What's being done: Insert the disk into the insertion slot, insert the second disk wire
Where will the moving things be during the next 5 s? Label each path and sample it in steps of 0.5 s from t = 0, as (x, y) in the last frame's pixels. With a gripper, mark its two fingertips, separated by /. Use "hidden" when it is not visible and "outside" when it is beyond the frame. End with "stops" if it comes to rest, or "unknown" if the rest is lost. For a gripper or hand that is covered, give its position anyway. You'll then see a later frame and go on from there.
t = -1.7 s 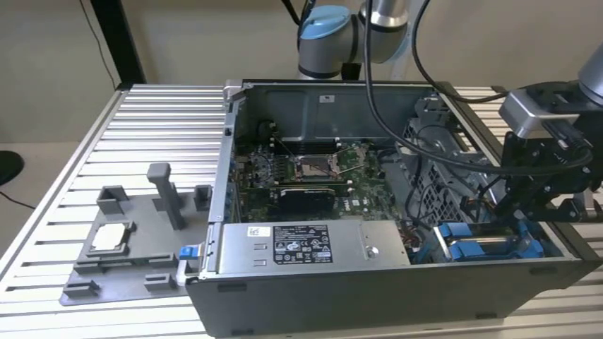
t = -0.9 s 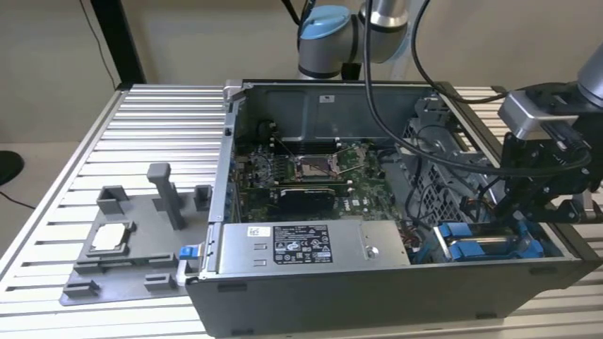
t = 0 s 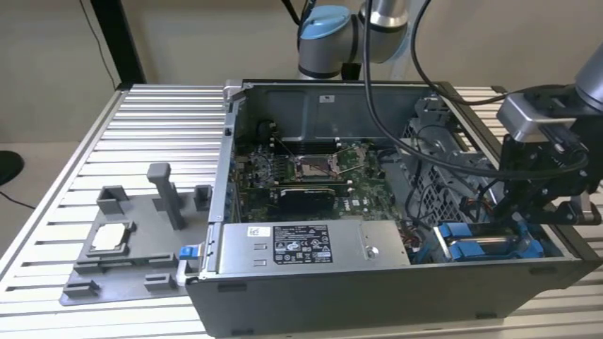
gripper: (500, 218)/(500, 218) (499, 219)/(499, 219) (498, 221)/(498, 221) (497, 221)/(497, 221) (487, 189)/(523, 245) (494, 179)/(532, 236) (505, 166)/(547, 223) (513, 163)/(557, 220) (521, 163)/(567, 218) (520, 160)/(566, 214) (519, 160)/(565, 213)

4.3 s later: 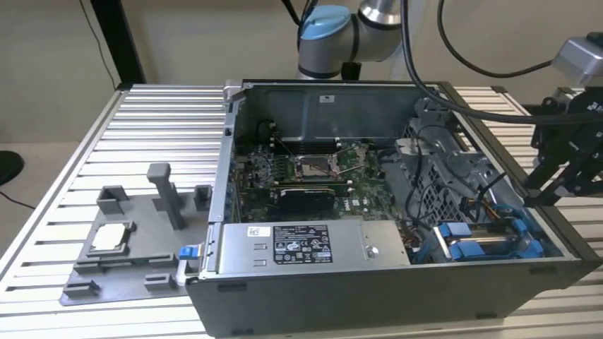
gripper: (521, 161)/(567, 216) (519, 160)/(565, 213) (520, 161)/(566, 213) (520, 164)/(567, 215) (521, 166)/(568, 217) (520, 167)/(568, 218) (519, 168)/(566, 219) (519, 168)/(566, 220) (533, 199)/(533, 199) stops

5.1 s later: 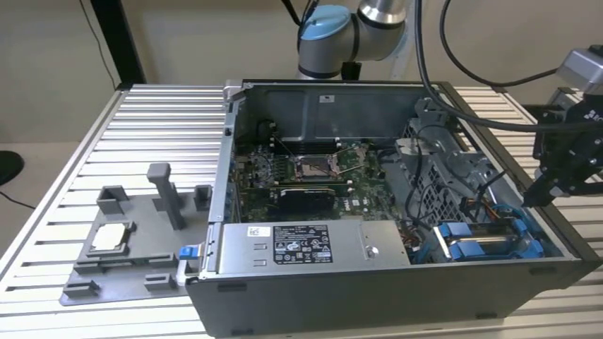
black disk cable: (490, 182) (484, 180) (479, 177) (473, 175) stops
gripper: (533, 199)/(533, 199) (524, 200)/(524, 200) (509, 201)/(509, 201) (501, 202)/(501, 202) (502, 199)/(502, 199) (499, 199)/(499, 199) (499, 198)/(499, 198) (499, 203)/(499, 203) (496, 206)/(496, 206) stops

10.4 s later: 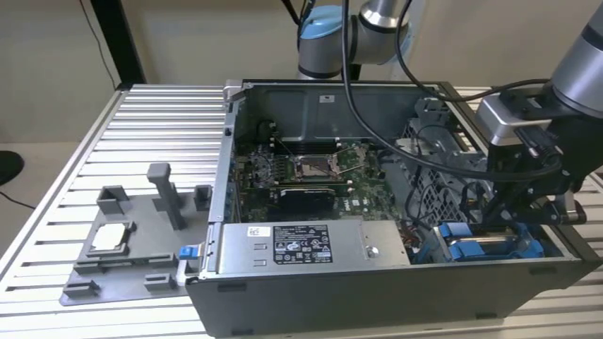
gripper: (491, 217)/(491, 217) (491, 218)/(491, 218) (490, 218)/(490, 218) (489, 218)/(489, 218) (489, 219)/(489, 219) (488, 220)/(488, 220) (487, 221)/(487, 221) (487, 221)/(487, 221) (487, 222)/(487, 222) (481, 182)/(518, 238) (490, 169)/(530, 227)

